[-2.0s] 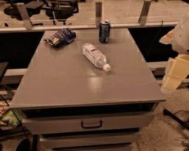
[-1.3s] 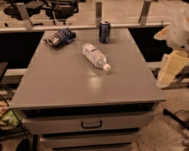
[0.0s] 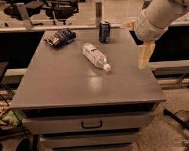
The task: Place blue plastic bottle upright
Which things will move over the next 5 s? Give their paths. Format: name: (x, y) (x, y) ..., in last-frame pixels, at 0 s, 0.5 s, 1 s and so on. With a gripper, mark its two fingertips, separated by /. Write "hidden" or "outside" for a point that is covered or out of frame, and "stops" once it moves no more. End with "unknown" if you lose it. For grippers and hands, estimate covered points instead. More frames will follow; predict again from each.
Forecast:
robot gripper with yellow fingers: (120, 26)/(141, 68) (107, 29)/(134, 65) (96, 34)/(131, 61) (90, 40)/(129, 59) (89, 43)/(130, 58) (87, 45)/(129, 57) (83, 50)/(124, 55) (80, 55)/(119, 56) (79, 58)/(116, 57) (81, 61)/(114, 58) (88, 64)/(107, 60)

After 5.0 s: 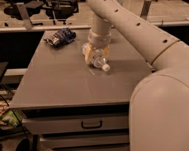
clear plastic water bottle with white cap: (95, 56) (93, 54) (90, 48) (88, 44) (90, 45) (93, 45) (93, 45) (96, 42) (98, 39) (99, 35) (97, 30)
robot gripper with yellow fingers: (88, 64)/(107, 60) (88, 61)/(104, 58) (83, 54)/(100, 55) (80, 49)/(96, 53) (81, 47)/(97, 55) (82, 46)/(98, 57) (83, 46)/(98, 58) (85, 41)/(99, 55) (87, 36)/(99, 51) (89, 28)/(98, 45) (89, 21)/(96, 41)

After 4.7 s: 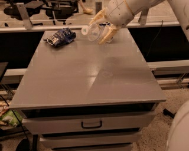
clear plastic water bottle with white cap: (99, 33) (97, 29) (94, 24) (90, 23) (87, 25) (85, 26) (83, 26) (81, 26) (78, 25) (72, 25) (63, 26)
robot gripper with yellow fingers: (89, 26)/(98, 44) (89, 19)/(95, 39) (89, 12)/(92, 34) (87, 11)/(86, 33) (86, 14)/(81, 34) (85, 15)/(80, 35) (84, 17)/(78, 33) (83, 17)/(75, 29) (79, 16)/(73, 26) (74, 15)/(68, 26) (65, 16)/(60, 27)

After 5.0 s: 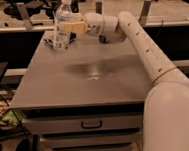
clear plastic water bottle with white cap: (63, 26) (59, 28) (58, 28) (59, 30) (60, 35) (61, 39) (62, 43) (64, 45) (65, 46) (66, 47) (67, 48)
robot gripper with yellow fingers: (65, 16)/(60, 27) (62, 18)/(57, 28) (60, 19)/(55, 29) (60, 21)/(54, 31) (60, 27)/(53, 35) (61, 31)/(54, 39) (61, 34)/(54, 42) (62, 37)/(56, 45) (63, 38)/(57, 47) (64, 39)/(58, 49) (65, 40)/(59, 50)

